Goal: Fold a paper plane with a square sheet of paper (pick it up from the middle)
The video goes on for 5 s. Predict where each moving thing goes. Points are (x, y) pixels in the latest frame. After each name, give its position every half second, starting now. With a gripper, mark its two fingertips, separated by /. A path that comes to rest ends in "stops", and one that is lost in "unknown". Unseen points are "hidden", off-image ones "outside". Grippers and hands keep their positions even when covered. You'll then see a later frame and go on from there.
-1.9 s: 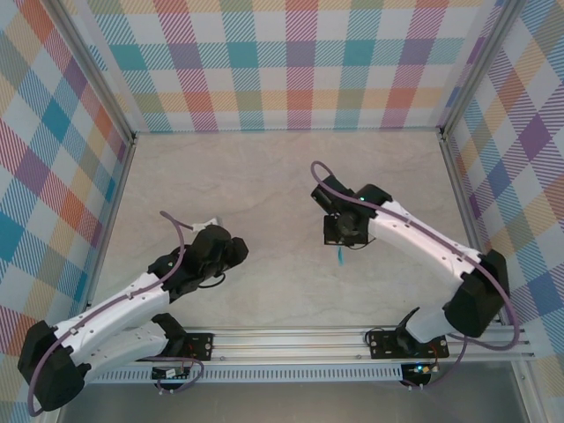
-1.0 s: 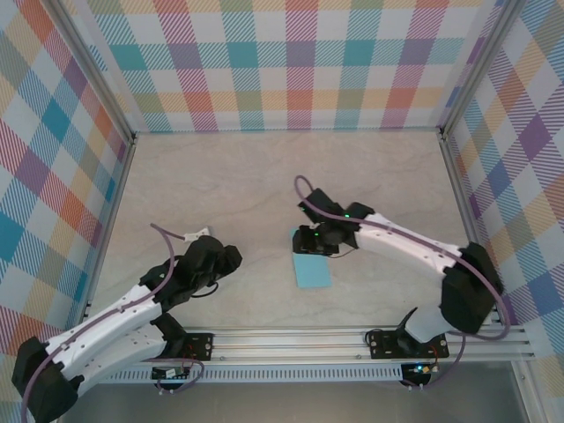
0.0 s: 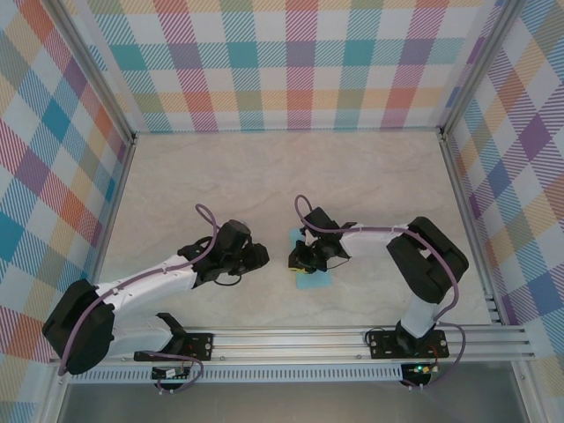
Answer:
robot's left gripper: (255, 261)/(266, 257) (259, 262)/(270, 259) (293, 259)/(298, 258) (296, 264)/(300, 263) (296, 265)/(300, 264) (296, 265)/(300, 264) (296, 265)/(299, 264) (294, 265)/(298, 265) (295, 268)/(309, 273) (307, 277)/(325, 293) (302, 272)/(312, 280)
robot's right gripper: (289, 268)/(293, 269) (291, 258)/(298, 260) (325, 261)/(338, 269) (319, 262)/(331, 269) (316, 258)/(328, 265) (317, 256)/(329, 262) (316, 258)/(325, 263) (314, 254)/(320, 257) (312, 253)/(313, 254) stops

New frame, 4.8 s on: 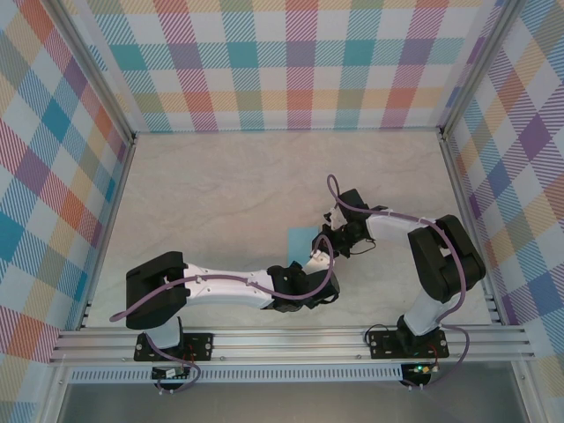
robot's left gripper: (301, 271)/(319, 285) (306, 274)/(307, 275) (300, 271)/(316, 284) (304, 273)/(310, 278) (305, 273)/(305, 273) (303, 277)/(304, 277) (304, 273)/(304, 273) (301, 270)/(301, 270) (297, 266)/(297, 266) stops
robot's right gripper: (311, 253)/(312, 254) (311, 254)/(313, 255) (311, 253)/(313, 254) (311, 253)/(313, 254) (312, 254)/(314, 255) (316, 242)/(320, 244) (306, 242)/(307, 242) (308, 247)/(309, 247) stops

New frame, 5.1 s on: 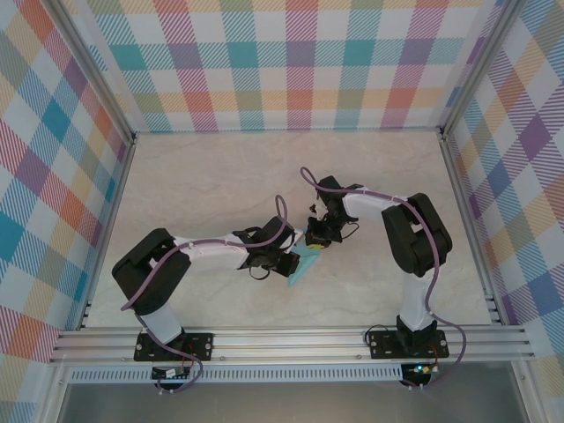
robot's right gripper: (308, 247)/(310, 247) (308, 247)/(310, 247) (308, 247)/(310, 248) (307, 246)/(310, 247) (314, 244)/(318, 245) (301, 258)/(304, 259) (298, 260)/(301, 261) (300, 265)/(303, 266) (304, 258)/(307, 260) (307, 257)/(310, 259) (311, 253)/(315, 256)

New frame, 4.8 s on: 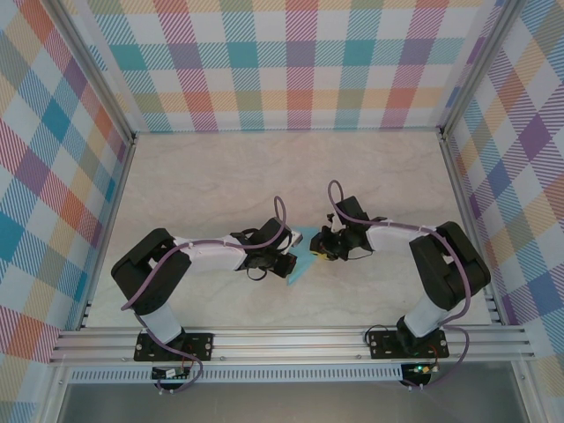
robot's right gripper: (310, 251)/(314, 253) (312, 250)/(316, 252) (303, 263)/(305, 264) (299, 264)/(301, 265) (299, 267)/(301, 269) (296, 270)/(299, 272) (295, 272)/(297, 273) (292, 274)/(295, 275) (292, 275)/(295, 276) (290, 278)/(292, 279) (286, 279)/(289, 280)

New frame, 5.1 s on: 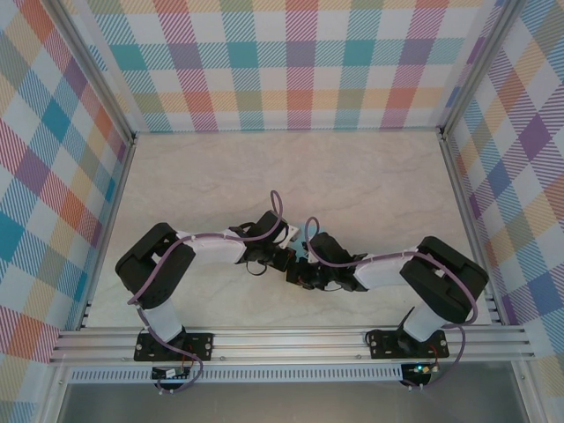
robot's left gripper: (293, 262)/(293, 262) (292, 261)/(292, 261) (283, 246)/(294, 250) (282, 252)/(286, 253) (290, 259)/(292, 259) (294, 260)/(294, 260) stops
robot's right gripper: (285, 279)/(288, 280) (291, 275)/(296, 277) (303, 252)/(308, 254) (294, 252)/(297, 253) (297, 255)/(300, 256) (301, 252)/(305, 253) (304, 257)/(308, 258) (305, 257)/(309, 259) (305, 258)/(310, 260) (305, 258)/(310, 260) (308, 253)/(313, 255)

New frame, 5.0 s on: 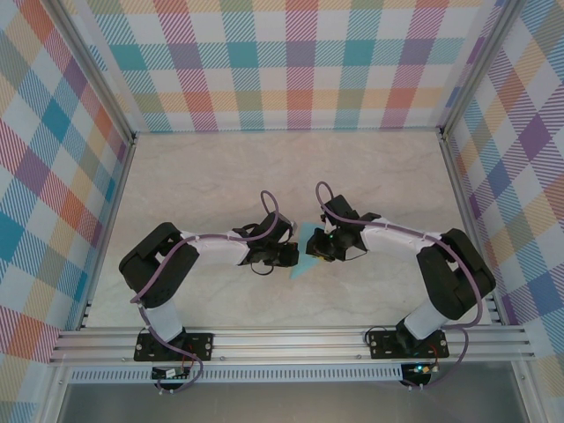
robot's left gripper: (296, 260)/(296, 260) (296, 260)/(296, 260) (293, 263)/(294, 263) (287, 263)/(291, 263) (289, 261)/(291, 261) (299, 263)/(300, 263) (297, 263)/(298, 263) (297, 264)/(299, 264) (288, 265)/(298, 267) (292, 271)/(305, 276) (292, 268)/(301, 272)
robot's right gripper: (308, 253)/(313, 255) (313, 256)/(317, 258) (320, 253)/(330, 258) (316, 253)/(325, 258) (311, 251)/(321, 256) (315, 252)/(326, 258) (308, 251)/(318, 257) (306, 254)/(312, 256) stops

